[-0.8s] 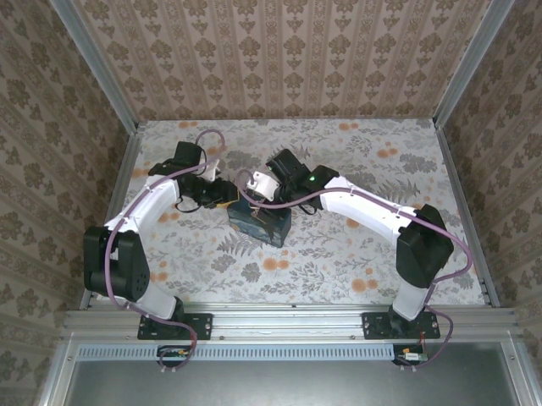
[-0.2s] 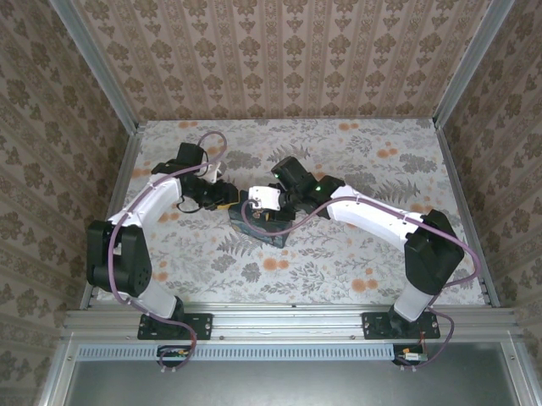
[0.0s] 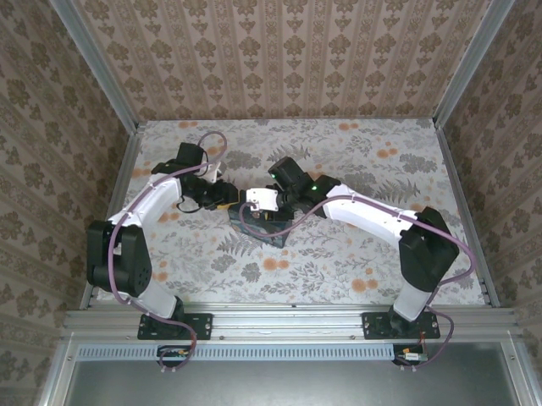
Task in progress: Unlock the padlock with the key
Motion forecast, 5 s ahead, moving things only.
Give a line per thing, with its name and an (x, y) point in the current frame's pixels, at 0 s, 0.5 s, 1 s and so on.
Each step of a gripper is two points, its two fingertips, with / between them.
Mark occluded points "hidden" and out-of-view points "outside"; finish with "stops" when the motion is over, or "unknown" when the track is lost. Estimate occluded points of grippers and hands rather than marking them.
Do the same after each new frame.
blue painted tin box: (259, 220) (260, 218) (262, 214) (263, 211) (264, 211) (265, 211) (265, 207) (266, 204) stops
small brass padlock: (261, 214) (261, 211) (262, 207) (263, 203) (264, 202) (266, 200) (267, 196) (268, 192) (268, 189) (267, 185) (268, 190)
small metal key: (271, 217) (272, 212) (273, 207) (274, 203) (274, 203) (276, 200) (277, 195) (278, 191) (278, 187) (278, 183) (280, 192)
robot's left gripper: (232, 204)/(239, 201) (232, 204)/(239, 201) (232, 202)/(239, 199) (234, 202)/(240, 199) (234, 202)/(241, 199) (237, 200)/(243, 198) (237, 199)/(244, 196) (238, 197)/(244, 194) stops
robot's right gripper: (267, 213)/(267, 198) (266, 210)/(265, 200) (265, 199)/(266, 192) (261, 200)/(263, 194) (268, 208)/(272, 191) (272, 203)/(271, 186) (273, 205)/(271, 188) (272, 194)/(270, 179) (273, 191)/(271, 178) (274, 187)/(273, 178) (273, 192)/(274, 186)

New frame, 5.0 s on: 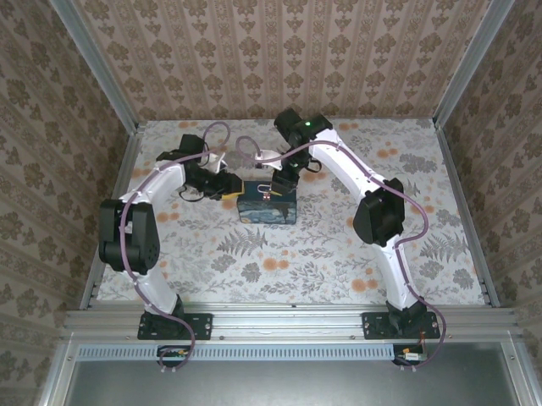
blue painted tin box: (267, 203) (270, 212) (268, 212) (268, 212) (268, 212) (268, 212) (254, 216) (258, 217) stops
small brass padlock: (268, 190) (267, 201) (274, 184) (300, 195) (326, 206) (341, 213) stops
small metal key: (280, 192) (279, 206) (282, 195) (305, 207) (328, 218) (342, 225) stops
robot's left gripper: (238, 194)/(244, 192) (243, 195)/(250, 193) (237, 193)/(244, 190) (226, 190)/(235, 186) (235, 218)/(246, 213) (254, 217)/(263, 211) (240, 207)/(250, 200) (235, 203)/(246, 196) (242, 197)/(256, 191) (169, 199)/(199, 198) (164, 198)/(192, 197)
robot's right gripper: (273, 192)/(274, 186) (270, 202)/(272, 198) (273, 185)/(277, 181) (332, 182)/(340, 182) (342, 203)/(354, 206) (295, 196)/(300, 197) (265, 208)/(270, 208) (260, 211)/(267, 210) (301, 202)/(314, 201) (366, 182)/(396, 186) (363, 197)/(391, 198)

